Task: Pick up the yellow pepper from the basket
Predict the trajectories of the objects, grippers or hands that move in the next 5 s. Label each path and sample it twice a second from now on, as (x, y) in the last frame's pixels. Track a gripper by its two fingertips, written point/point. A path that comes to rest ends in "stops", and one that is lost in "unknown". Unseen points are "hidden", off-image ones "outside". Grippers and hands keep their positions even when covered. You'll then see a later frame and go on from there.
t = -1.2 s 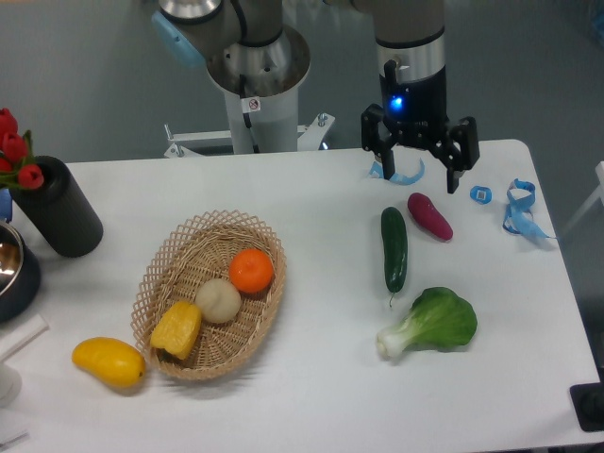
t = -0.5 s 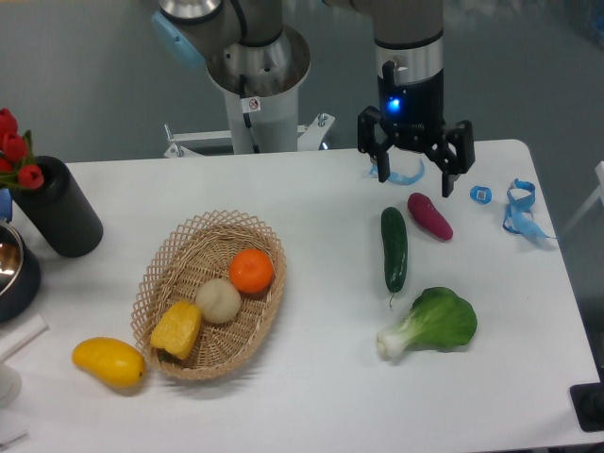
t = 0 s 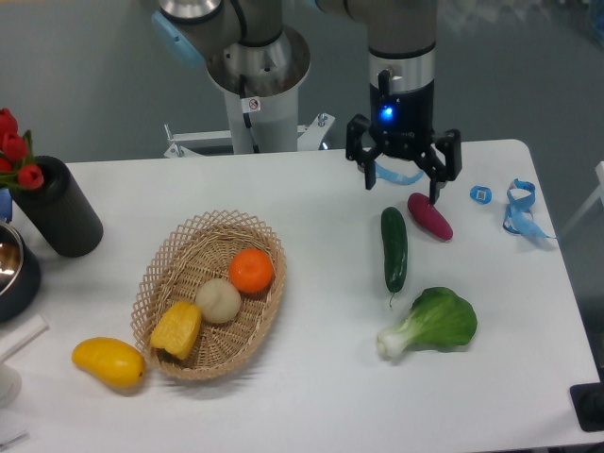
yellow bell pepper: (176, 329) (176, 329) (176, 329) (176, 329) (176, 329) (176, 329) (176, 329) (176, 329) (176, 330) (179, 332) (227, 339)
gripper: (430, 200)/(373, 186) (383, 226)/(322, 212) (311, 286)/(251, 271) (258, 325)/(203, 305) (218, 339)/(168, 314) (215, 340)/(168, 316) (211, 338)/(164, 314) (204, 338)/(159, 314) (195, 336)/(166, 321) (187, 334)/(175, 327) (234, 333)/(220, 327)

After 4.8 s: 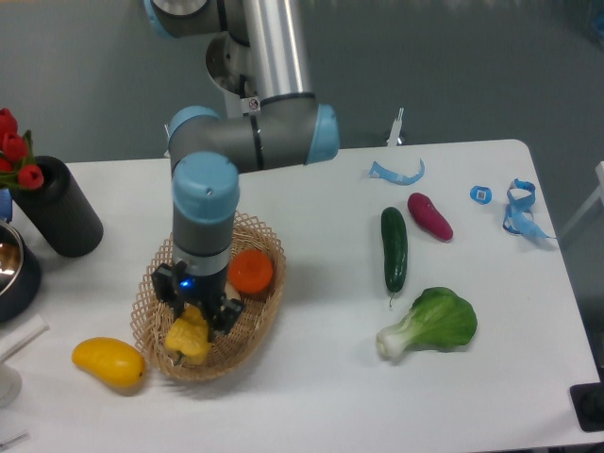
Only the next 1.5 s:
yellow bell pepper: (189, 334) (276, 344) (392, 327) (435, 304)
gripper: (201, 334)/(188, 327) (289, 342)/(273, 337) (405, 324)/(388, 320) (448, 300)/(430, 296)

